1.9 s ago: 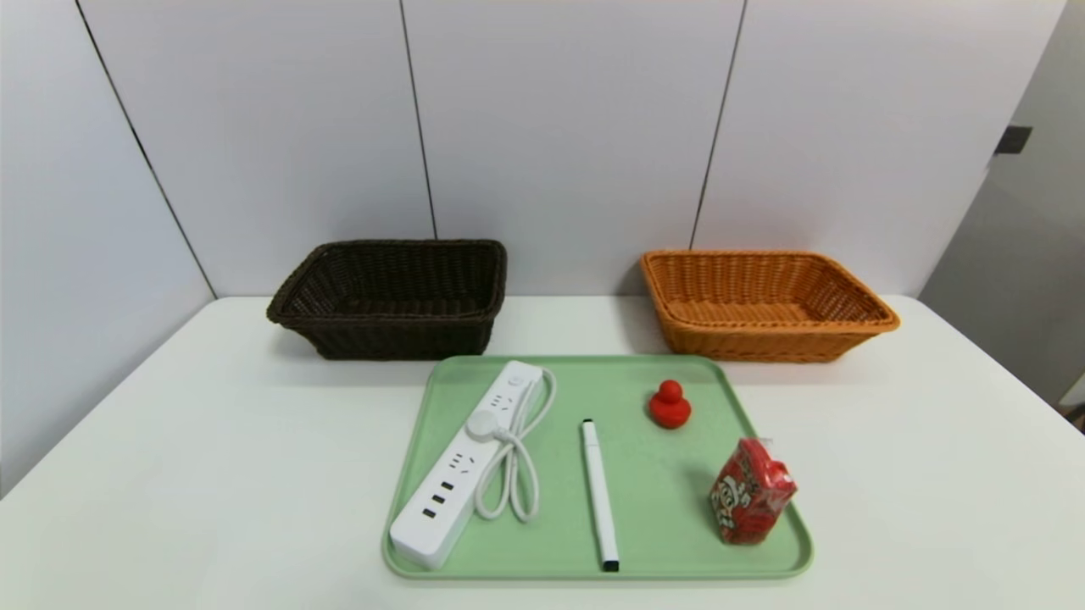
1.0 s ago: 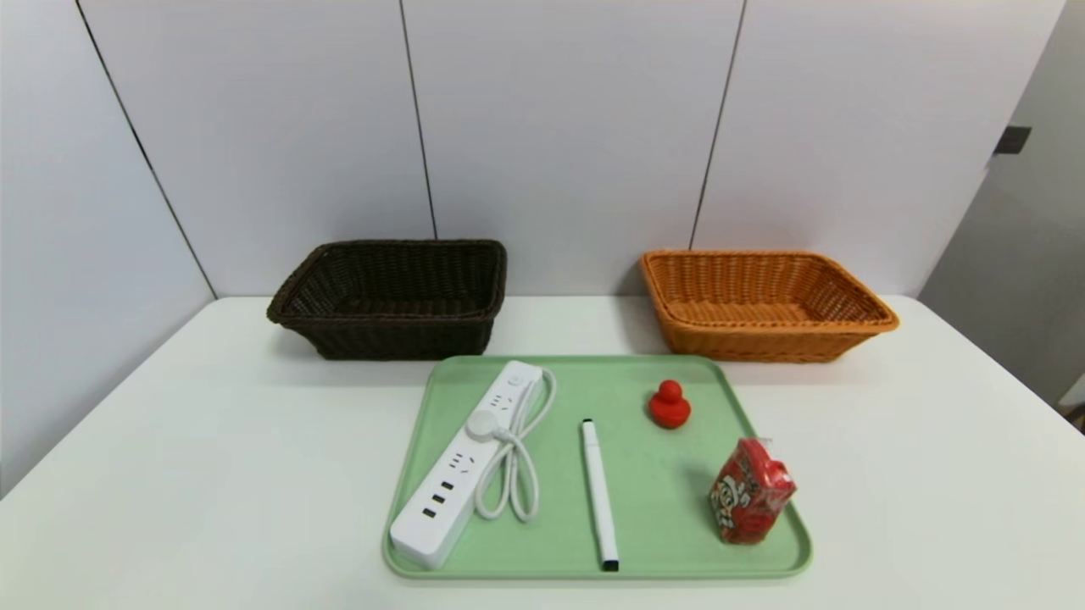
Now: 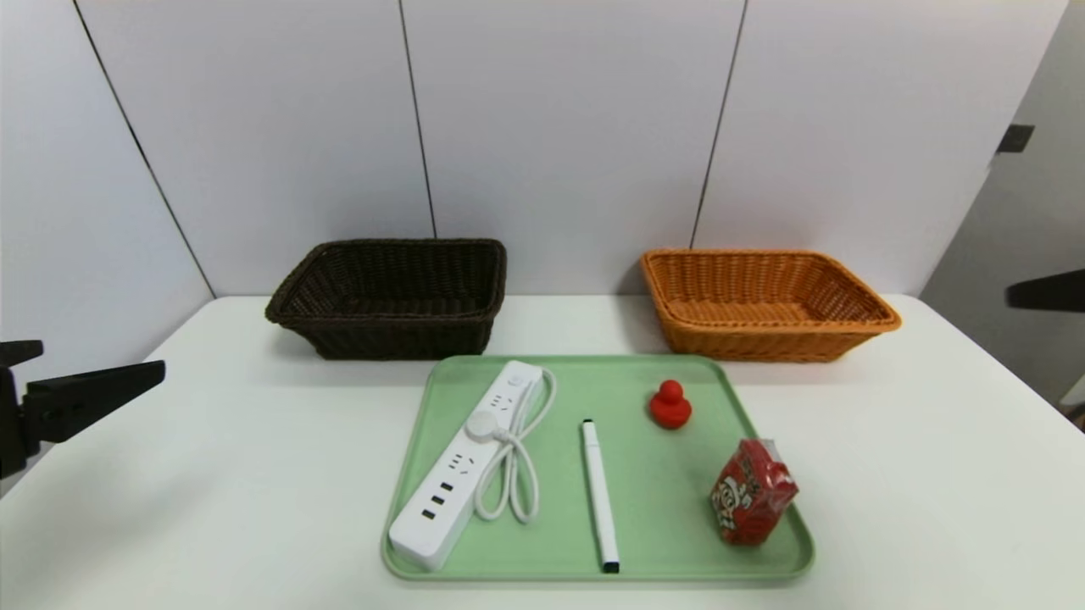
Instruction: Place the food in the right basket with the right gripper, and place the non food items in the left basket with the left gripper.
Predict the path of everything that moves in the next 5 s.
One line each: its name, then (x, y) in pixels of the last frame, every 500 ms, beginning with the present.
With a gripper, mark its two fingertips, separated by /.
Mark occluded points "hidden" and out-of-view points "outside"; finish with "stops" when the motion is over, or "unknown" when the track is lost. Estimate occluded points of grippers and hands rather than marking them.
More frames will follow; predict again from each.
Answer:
red drink carton: (751, 491) (751, 491) (751, 491) (751, 491) (751, 491) (746, 492) (750, 479) (762, 322) (790, 240) (778, 254) (763, 281)
robot's left gripper: (46, 350)/(163, 364) (129, 364)/(233, 381) (147, 369)/(249, 387) (154, 365)/(255, 382) (153, 366)/(253, 383) (153, 364)/(253, 381) (159, 359)/(259, 374) (159, 364)/(259, 380) (170, 352)/(268, 368) (181, 351)/(277, 368) (195, 354)/(289, 370)
robot's right gripper: (993, 305)/(1082, 311) (770, 417)/(886, 416) (727, 460)/(844, 458) (703, 484)/(813, 487) (703, 485)/(796, 489) (730, 486)/(749, 488) (734, 474)/(755, 476) (741, 299)/(760, 306) (784, 213)/(800, 223) (778, 241)/(791, 250) (763, 271)/(775, 279)

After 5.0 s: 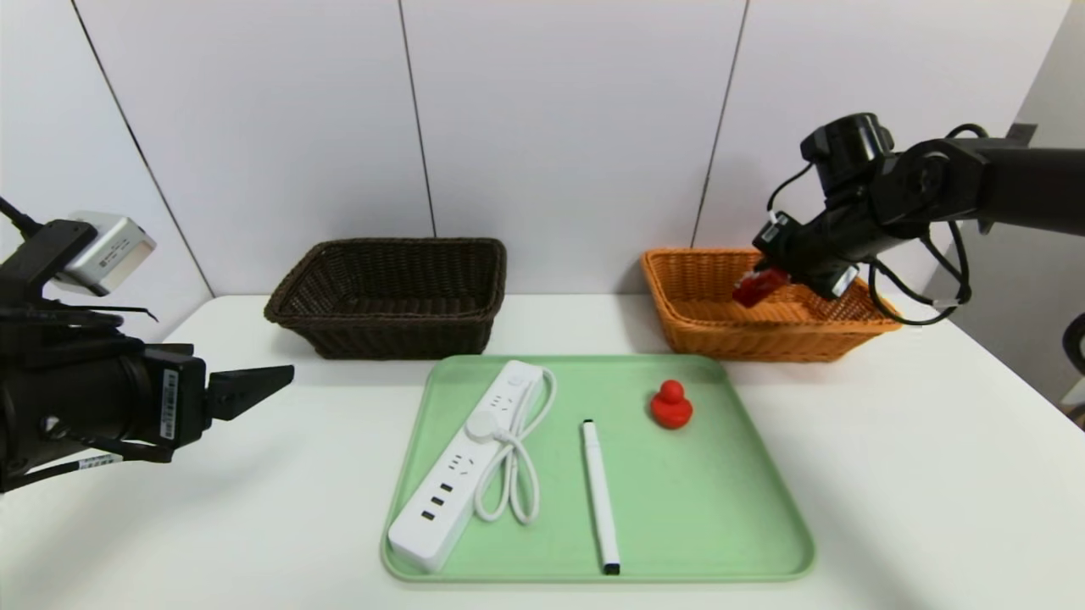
red drink carton: (763, 281) (755, 291) (764, 299) (774, 307) (782, 313) stops
robot's left gripper: (195, 354)/(289, 370) (209, 351)/(301, 367) (217, 349)/(308, 365) (217, 347)/(307, 362) (216, 351)/(307, 368) (208, 363)/(306, 378) stops
robot's right gripper: (763, 271)/(775, 279) (755, 280)/(766, 288) (744, 277)/(780, 299) (747, 237)/(801, 265) (754, 178)/(831, 213) (746, 283)/(840, 304) (716, 368)/(805, 367) (682, 409)/(765, 401) (657, 421)/(737, 408) (651, 432)/(729, 416) (646, 434)/(722, 417)

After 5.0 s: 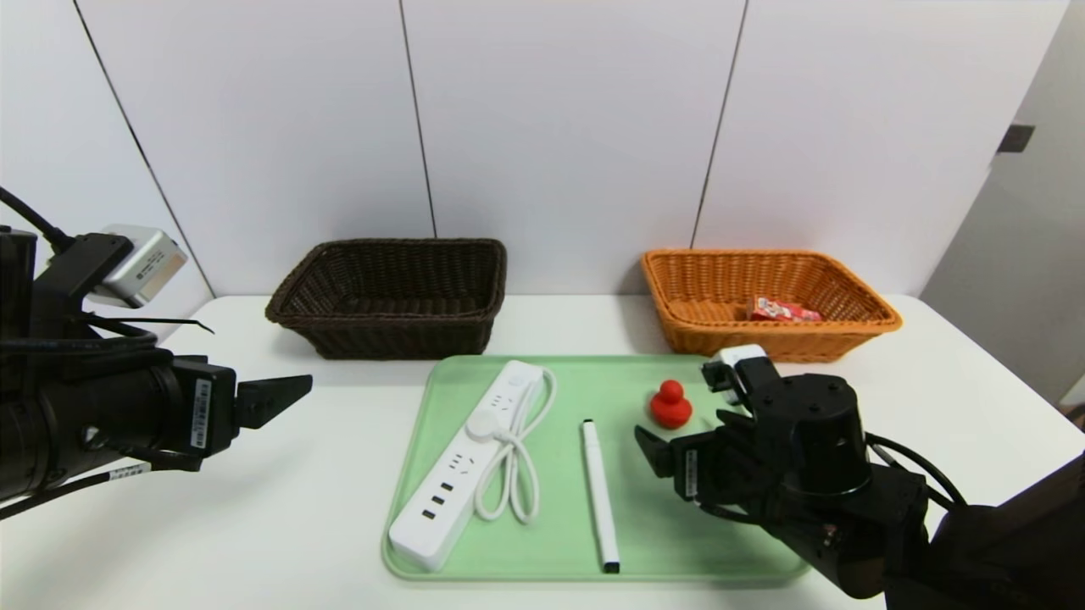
red rubber duck: (670, 405) (670, 405) (670, 405) (670, 405) (671, 404) (669, 400) (655, 378) (632, 340) (594, 274) (545, 223) (504, 217)
robot's left gripper: (208, 364)/(306, 380) (208, 364)/(306, 380) (208, 364)/(306, 379) (207, 364)/(305, 379) (207, 365)/(305, 381) (207, 366)/(305, 382) (208, 366)/(306, 383) (209, 381)/(306, 399) (209, 392)/(306, 411) (211, 400)/(307, 420) (224, 397)/(318, 416)
robot's right gripper: (646, 434)/(722, 417) (638, 426)/(712, 410) (638, 423)/(711, 408) (639, 421)/(712, 407) (657, 413)/(692, 406) (660, 412)/(689, 406) (654, 403)/(681, 397) (622, 358)/(650, 351) (584, 276)/(612, 271) (529, 237)/(555, 233) (488, 228)/(513, 224)

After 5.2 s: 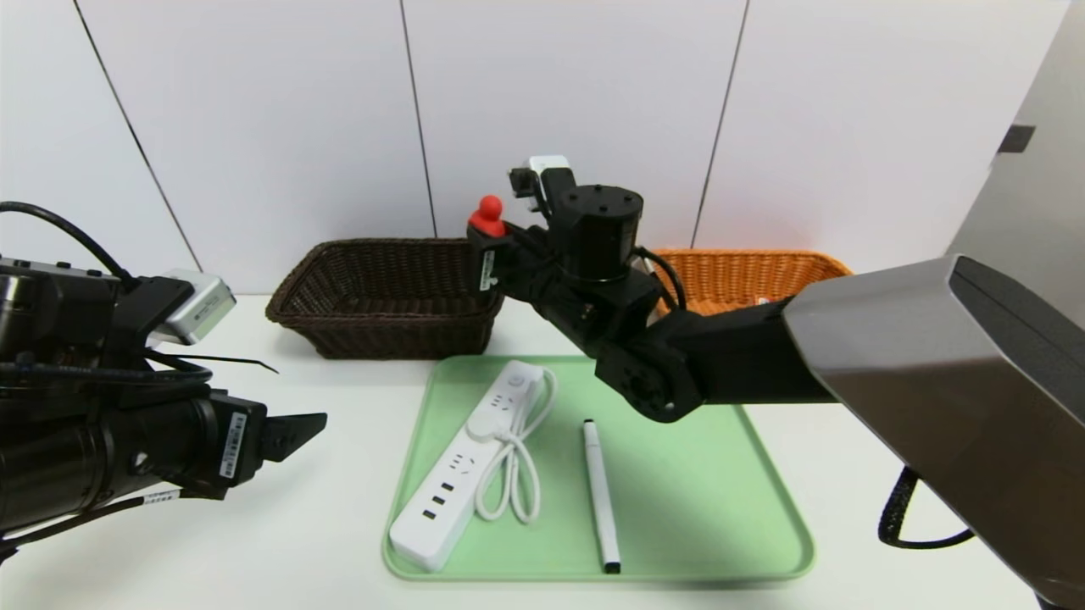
red rubber duck: (488, 219) (468, 233) (462, 248) (455, 258) (414, 292) (400, 299) stops
robot's left gripper: (228, 398)/(321, 417) (233, 396)/(325, 415) (236, 395)/(328, 415) (239, 395)/(331, 416) (239, 395)/(331, 416) (240, 387)/(332, 407) (254, 362)/(346, 383) (267, 336)/(360, 359) (288, 336)/(380, 367) (298, 343)/(391, 376) (348, 373)/(447, 405)
robot's right gripper: (476, 230)/(500, 226) (454, 240)/(476, 237) (452, 257)/(473, 253) (452, 262)/(473, 258) (440, 267)/(485, 258) (434, 241)/(497, 230) (488, 169)/(564, 157) (628, 181)/(720, 166) (789, 270)/(875, 249) (852, 323)/(949, 301) (986, 404)/outside

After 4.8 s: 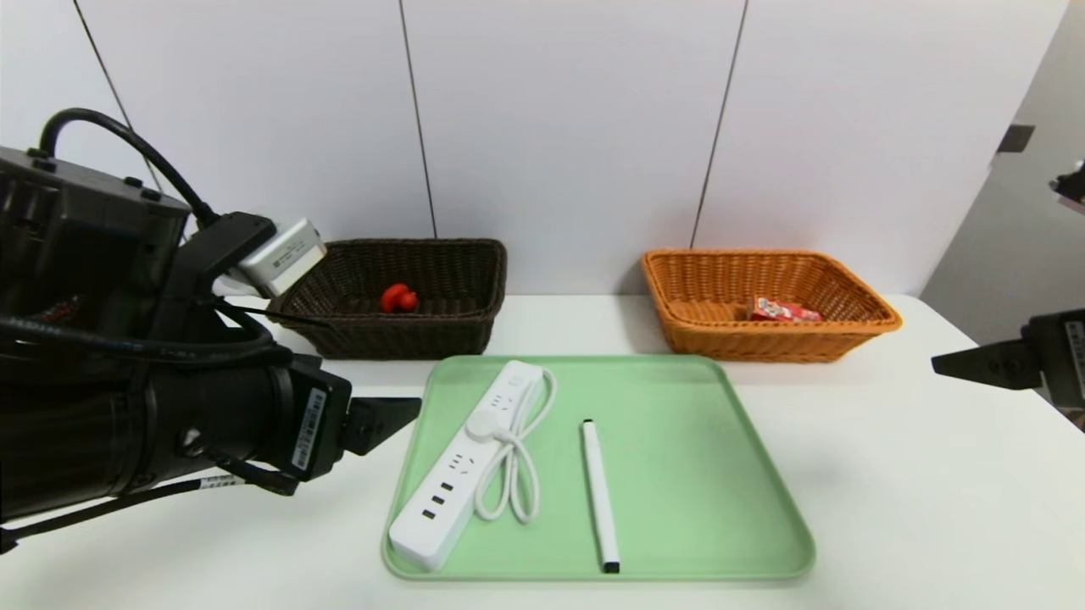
robot's left gripper: (319, 365)/(415, 401) (407, 392)/(517, 412) (475, 423)/(584, 442) (507, 433)/(612, 452) (515, 454)/(620, 463) (512, 465)/(614, 467) (506, 472)/(605, 469) (503, 479)/(600, 476) (496, 478)/(590, 478) stops
robot's right gripper: (940, 366)/(1056, 345) (1011, 420)/outside (1027, 438)/outside (977, 425)/outside (965, 421)/(1081, 417) (962, 424)/(1078, 420) (959, 422)/(1074, 419) (952, 422)/(1066, 419) (947, 405)/(1059, 405) stops

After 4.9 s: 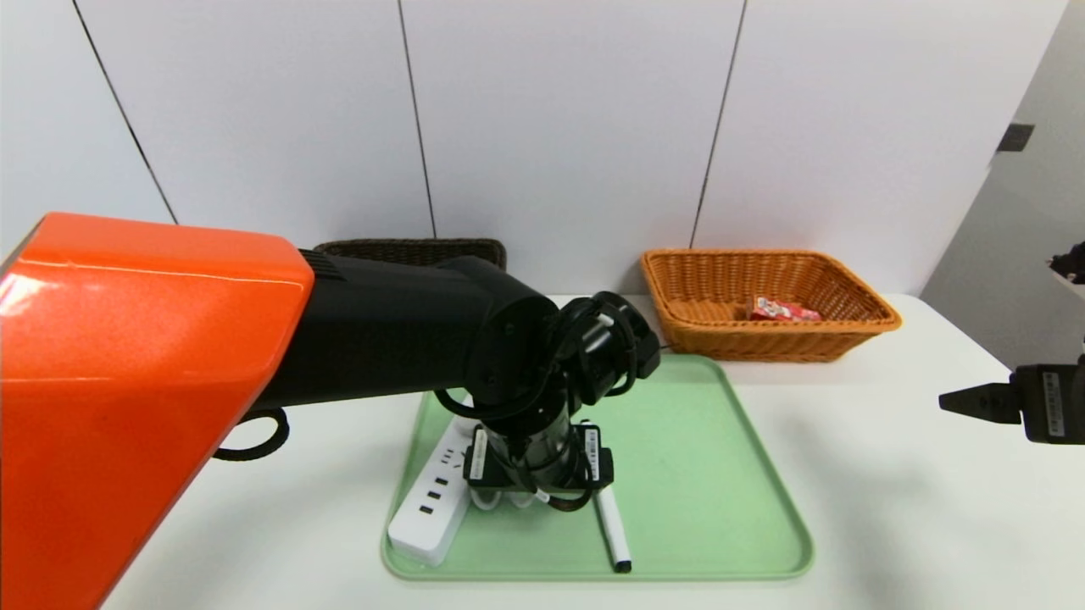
white power strip: (470, 461) (474, 459) (478, 457) (483, 454) (500, 449) (513, 447) (526, 443) (538, 439) (541, 411) (514, 358) (443, 304)
robot's left gripper: (497, 479)/(590, 481) (509, 477)/(577, 480) (540, 477)/(544, 477) (542, 476)/(546, 476) (547, 462)/(552, 462) (552, 452)/(556, 452) (560, 430)/(565, 430) (564, 410)/(569, 410) (565, 369)/(569, 368) (527, 311)/(532, 311) (415, 244)/(420, 245)
robot's right gripper: (946, 405)/(1058, 406) (949, 407)/(1061, 408) (955, 410)/(1067, 410) (961, 411)/(1075, 411) (968, 418)/(1083, 417) (974, 420)/outside (978, 426)/outside stops

